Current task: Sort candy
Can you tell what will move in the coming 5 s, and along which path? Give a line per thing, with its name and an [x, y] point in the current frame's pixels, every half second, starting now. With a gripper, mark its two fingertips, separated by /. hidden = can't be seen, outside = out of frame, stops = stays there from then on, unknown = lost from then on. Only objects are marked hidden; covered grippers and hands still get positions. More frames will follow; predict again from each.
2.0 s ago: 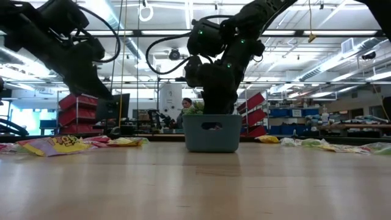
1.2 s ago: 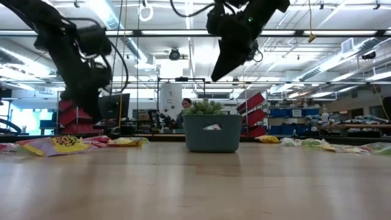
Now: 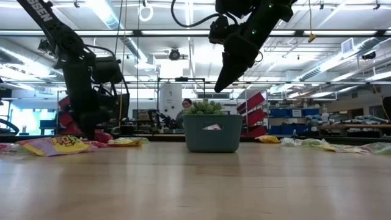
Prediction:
small red candy packet: [100, 137] [116, 122] [147, 75] [157, 37] [165, 5] [170, 1] [178, 0] hidden [185, 15] [205, 70] [217, 105]
robot's left gripper: [90, 140]/[90, 140] [106, 119]/[106, 119] [141, 65]/[141, 65] [155, 21]/[155, 21] outside outside outside outside [171, 4]/outside [171, 33]/[166, 27] [170, 51]/[167, 46]
robot's right gripper: [217, 90]/[218, 91] [223, 72]/[224, 74] [202, 58]/[205, 64] [187, 41]/[191, 51] [187, 16]/[187, 32] outside/[184, 10] outside/[183, 4] outside [196, 11]/[196, 11] [216, 79]/[216, 79] [228, 96]/[228, 97]

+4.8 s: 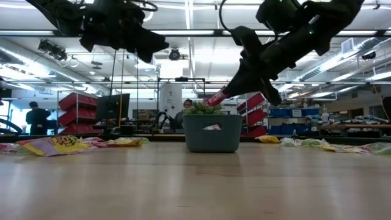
small red candy packet: [218, 98] [215, 116] [213, 121] [212, 124] [212, 126] stops
robot's left gripper: [169, 46]/[166, 41] [170, 52]/[167, 49] [169, 57]/[166, 53] [166, 64]/[163, 60] [164, 66]/[163, 65] [161, 73]/[161, 73] [127, 100]/[127, 101] [102, 116]/[104, 118] [94, 128]/[98, 134] [100, 129]/[105, 134] [101, 133]/[107, 138]
robot's right gripper: [225, 94]/[225, 94] [220, 109]/[221, 110] [217, 114]/[223, 122] [214, 86]/[218, 93] [204, 113]/[204, 113] [207, 123]/[207, 123] [213, 86]/[215, 89] [215, 81]/[219, 85] stops

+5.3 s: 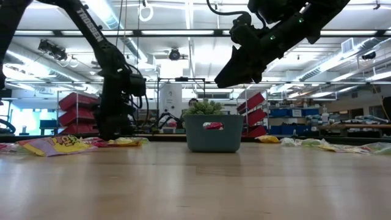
red Skittles packet: [92, 141] [93, 141] [99, 135] [126, 99] [158, 55] [190, 12] [197, 17] [204, 23] [211, 28] [215, 74] [217, 105]
robot's left gripper: [101, 136]/[106, 142] [94, 137]/[96, 139] [102, 131]/[102, 131] [148, 90]/[148, 90] [183, 34]/[183, 34] [185, 5]/[185, 5] [185, 4]/[185, 4] [189, 11]/[187, 7] [186, 33]/[183, 27] [181, 33]/[178, 29] [179, 39]/[177, 36]
robot's right gripper: [216, 82]/[219, 86] [217, 83]/[220, 86] [217, 82]/[220, 86] [237, 59]/[239, 65] [236, 51]/[238, 60] [214, 10]/[213, 23] [203, 4]/[202, 13] [205, 8]/[205, 8] [220, 24]/[220, 24] [234, 75]/[234, 75] [225, 108]/[225, 108]

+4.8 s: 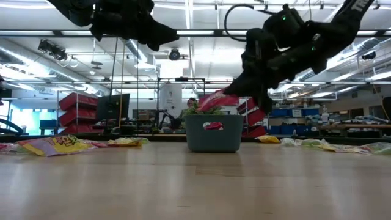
red Skittles packet: [218, 101] [216, 111] [214, 121] [213, 127] stops
red Skittles packet: [97, 144] [97, 144] [97, 144] [97, 144] [97, 144] [97, 144] [97, 144] [97, 144] [94, 143] [89, 141] [118, 95]
yellow candy packet: [126, 142] [126, 142] [126, 142] [126, 142] [126, 142] [126, 142] [126, 142] [126, 142] [126, 142] [126, 142] [137, 142]
robot's left gripper: [180, 38]/[177, 34] [179, 41]/[176, 37] [177, 43]/[174, 40] [173, 40]/[171, 38] [171, 39]/[169, 37] [150, 59]/[148, 56] [83, 93]/[84, 91] [64, 126]/[66, 124] [66, 144]/[68, 145] [67, 144]/[67, 144] [107, 95]/[107, 95]
robot's right gripper: [225, 94]/[225, 94] [223, 110]/[224, 113] [222, 95]/[225, 103] [208, 113]/[208, 113] [204, 124]/[204, 124] [209, 87]/[210, 90] [212, 85]/[214, 89] [212, 84]/[213, 88] [212, 84]/[213, 89] [212, 84]/[213, 89] [225, 66]/[226, 72]

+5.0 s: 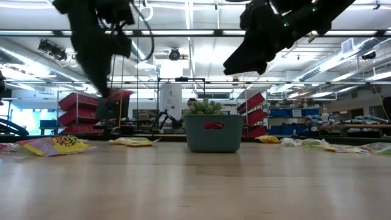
red Skittles packet: [118, 95] [177, 75] [209, 97] [209, 110] [208, 120] [208, 120] [208, 120] [209, 122] [211, 125] stops
red and white candy packet: [11, 147] [11, 147] [11, 147] [11, 147] [11, 147] [11, 147] [11, 147] [11, 147] [11, 147] [11, 147] [19, 139]
robot's left gripper: [107, 95]/[107, 95] [166, 83]/[166, 83] [197, 104]/[197, 104] [197, 113]/[196, 113] [196, 112]/[190, 112] [193, 87]/[193, 87] [142, 79]/[142, 79] [89, 95]/[89, 95] [36, 102]/[34, 101] [1, 132]/outside outside
robot's right gripper: [225, 66]/[226, 72] [247, 66]/[247, 71] [255, 71]/[255, 76] [255, 71]/[255, 76] [255, 72]/[255, 76] [237, 76]/[237, 77] [209, 100]/[209, 100] [210, 114]/[210, 114] [209, 102]/[209, 103] stops

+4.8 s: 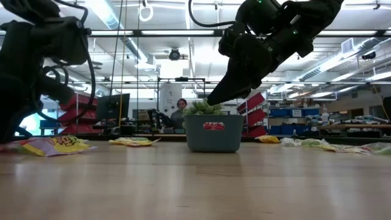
red and white candy packet: [12, 146] [29, 129] [55, 123] [86, 127] [106, 144] [112, 143] [115, 143] [118, 144] [120, 144] [124, 139] [143, 116]
clear green candy wrapper: [16, 150] [15, 134] [37, 128] [73, 131] [94, 145] stops
yellow and pink candy bag: [55, 146] [54, 146] [54, 146] [52, 146] [46, 147] stops
robot's left gripper: outside [14, 134]/[13, 135] [49, 105]/[49, 105] [84, 126]/[84, 126] [95, 140]/[93, 139] [82, 147]/[80, 148] [96, 142]/[96, 142] [98, 137]/[94, 138] [102, 138]/[91, 143] [102, 147]/[97, 150] [120, 127]/[120, 128]
robot's right gripper: [209, 99]/[210, 102] [209, 99]/[210, 102] [213, 79]/[213, 83] [214, 77]/[214, 81] [216, 80]/[216, 84] [217, 81]/[217, 85] [218, 82]/[218, 86] [218, 83]/[218, 86] [218, 83]/[218, 86] [218, 83]/[218, 87] [221, 76]/[221, 80]

